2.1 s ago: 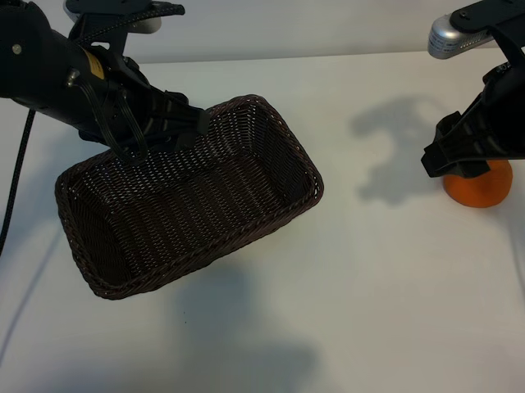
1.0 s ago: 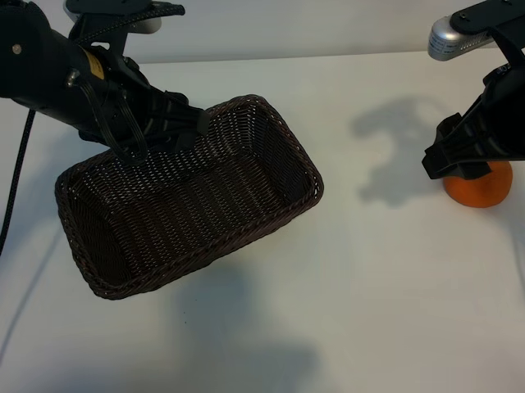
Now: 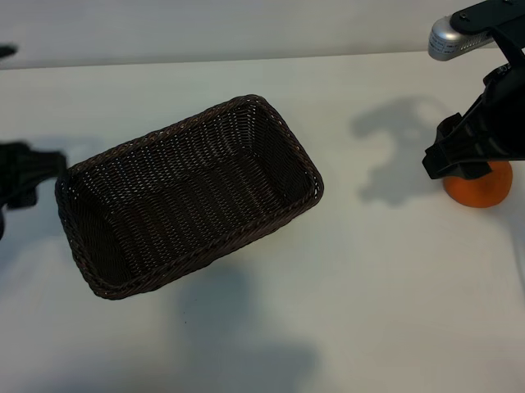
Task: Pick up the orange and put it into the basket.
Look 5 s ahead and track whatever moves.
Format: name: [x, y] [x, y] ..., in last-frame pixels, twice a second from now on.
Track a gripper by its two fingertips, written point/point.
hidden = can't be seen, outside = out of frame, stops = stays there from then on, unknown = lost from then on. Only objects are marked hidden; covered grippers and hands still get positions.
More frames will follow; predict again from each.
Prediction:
dark brown wicker basket: [189, 196] [189, 196] [189, 196] [189, 196] [189, 197] [190, 197] [190, 197] [188, 207] [185, 218] [187, 219] [201, 232]
robot's left gripper: outside/[32, 185] outside/[36, 218] [5, 233]/[53, 212] [39, 232]/[82, 212] [59, 244]/[99, 224] [80, 250]/[118, 232] [92, 254]/[126, 236] [100, 247]/[124, 234] [88, 245]/[113, 232] [82, 207]/[108, 194] [106, 197]/[132, 185]

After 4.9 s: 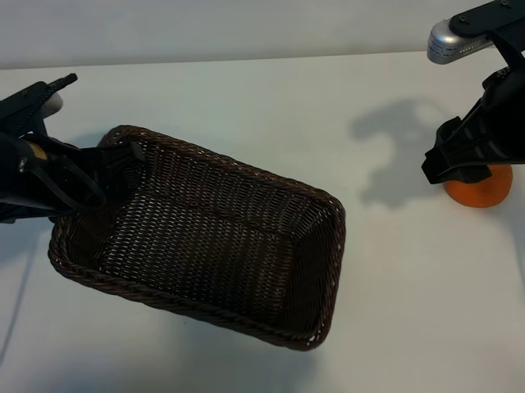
dark brown wicker basket: [199, 237] [210, 207] [223, 163] [240, 136] [255, 136] [258, 145] [257, 149] [255, 159] [254, 169] [257, 169] [262, 175]
robot's left gripper: [102, 198]/[128, 187] [111, 172]/[132, 158] [123, 130]/[139, 113] [140, 124]/[153, 105] [170, 131]/[184, 114] [169, 147]/[183, 130] [168, 147]/[182, 131] [169, 156]/[183, 139] [167, 168]/[182, 151] [169, 169]/[184, 152] [171, 173]/[192, 147]

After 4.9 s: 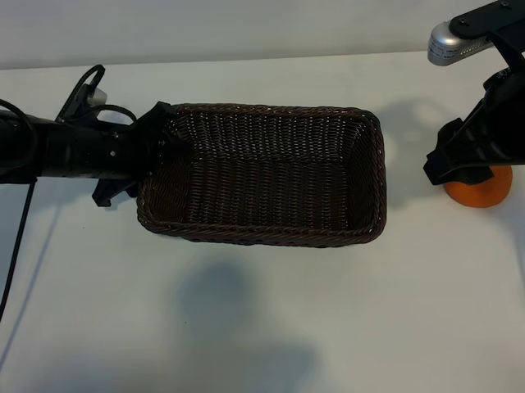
robot's left gripper: [170, 172]/[190, 148] [171, 170]/[194, 144] [172, 171]/[197, 147] [164, 165]/[193, 144] [149, 136]/[180, 115] [107, 131]/[143, 114] outside/[41, 87] outside outside outside outside

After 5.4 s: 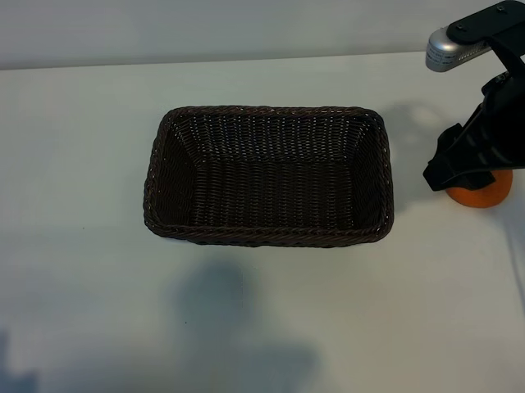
orange: [477, 177] [477, 177] [477, 177] [477, 177] [477, 177] [477, 177] [477, 177] [477, 177] [477, 177] [485, 167] [493, 156]
robot's right gripper: [434, 179]/[474, 159] [434, 180]/[474, 160] [434, 180]/[473, 159] [434, 179]/[473, 159] [435, 148]/[478, 131] [451, 136]/[496, 121] [458, 138]/[503, 127] [465, 154]/[507, 148] [454, 170]/[494, 164] [470, 176]/[476, 175] [481, 164]/[486, 163]

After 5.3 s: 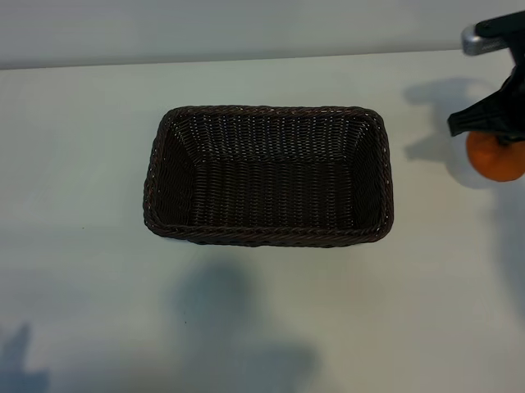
orange: [498, 149] [469, 140] [388, 150] [333, 164] [316, 178] [311, 192] [309, 194] [305, 198] stops
robot's right gripper: [500, 138]/[505, 137] [493, 120]/[498, 119] [382, 136]/[387, 134] [326, 151]/[330, 149] [309, 167]/[313, 165] [305, 185]/[308, 183] [300, 187]/[305, 184] [290, 199]/[321, 178] [285, 169]/[321, 147] [323, 103]/[365, 84] [469, 49]/[518, 39]

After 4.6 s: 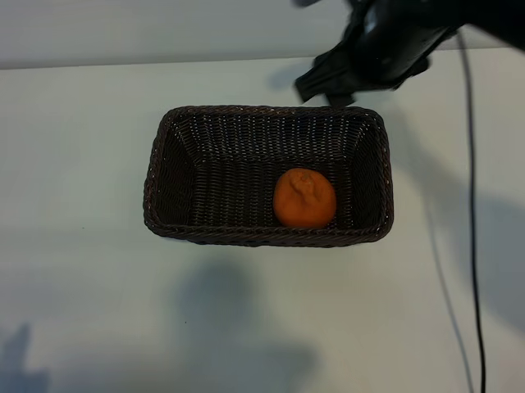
robot's right gripper: [334, 95]/[377, 78] [487, 48]/outside outside outside outside outside outside outside outside outside outside

